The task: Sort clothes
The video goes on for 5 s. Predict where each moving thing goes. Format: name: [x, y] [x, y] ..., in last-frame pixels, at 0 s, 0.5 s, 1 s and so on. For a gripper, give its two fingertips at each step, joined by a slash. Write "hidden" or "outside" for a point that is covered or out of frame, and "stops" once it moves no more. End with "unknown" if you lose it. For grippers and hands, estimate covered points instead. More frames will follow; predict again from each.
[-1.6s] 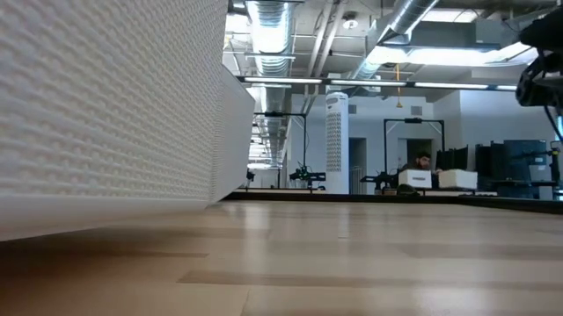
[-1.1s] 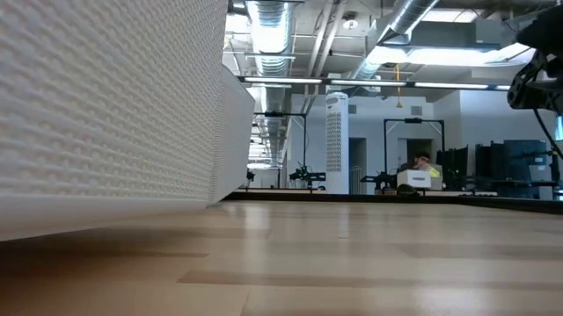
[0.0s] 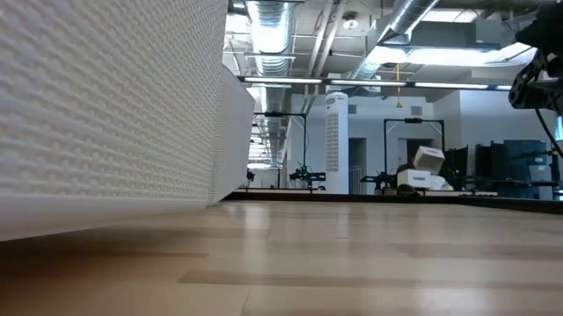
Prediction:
white woven plastic basket: [99, 105] [99, 105] [99, 105] [98, 107] [97, 116] stops
robot's left gripper: outside [127, 10]/[127, 12] [138, 23]/[139, 31] [133, 15]/[133, 21] [122, 1]/[121, 1] outside outside outside outside outside outside
robot's right gripper: [542, 9]/[519, 31] [542, 9]/[519, 31] [542, 10]/[519, 32] [533, 14]/[513, 35] [533, 14]/[513, 35] [534, 14]/[514, 34] [534, 13]/[514, 35] [533, 14]/[513, 35] stops

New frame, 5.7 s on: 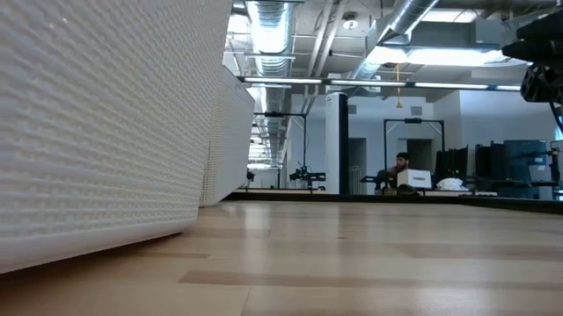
white woven plastic basket: [99, 118] [103, 118] [103, 116] [101, 114] [95, 114] [89, 114] stops
robot's left gripper: outside outside outside [111, 17]/[108, 32] [116, 4]/[108, 10] [119, 21]/[111, 26] [118, 40]/[108, 45] [117, 42]/[108, 47] [116, 51]/[106, 56] stops
robot's right gripper: [519, 25]/[504, 43] [517, 57]/[503, 73] [514, 63]/[501, 80] [514, 63]/[501, 79] [514, 63]/[501, 79] [514, 63]/[501, 79] [530, 44]/[513, 59] [524, 66]/[511, 76] [545, 55]/[528, 70] outside outside/[535, 4]

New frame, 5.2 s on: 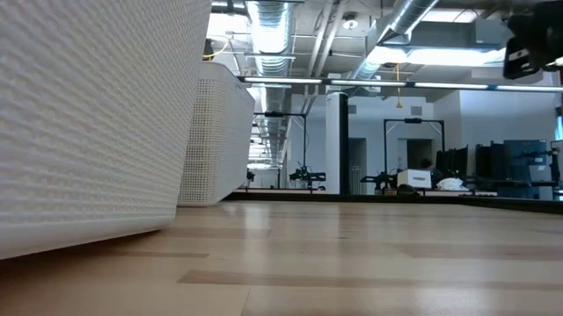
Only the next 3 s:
robot's left gripper: [116, 52]/[106, 58] [113, 68]/[103, 75] [112, 74]/[101, 83] stops
robot's right gripper: [538, 11]/[511, 24] [484, 40]/[470, 50] [476, 56]/[464, 65] stops

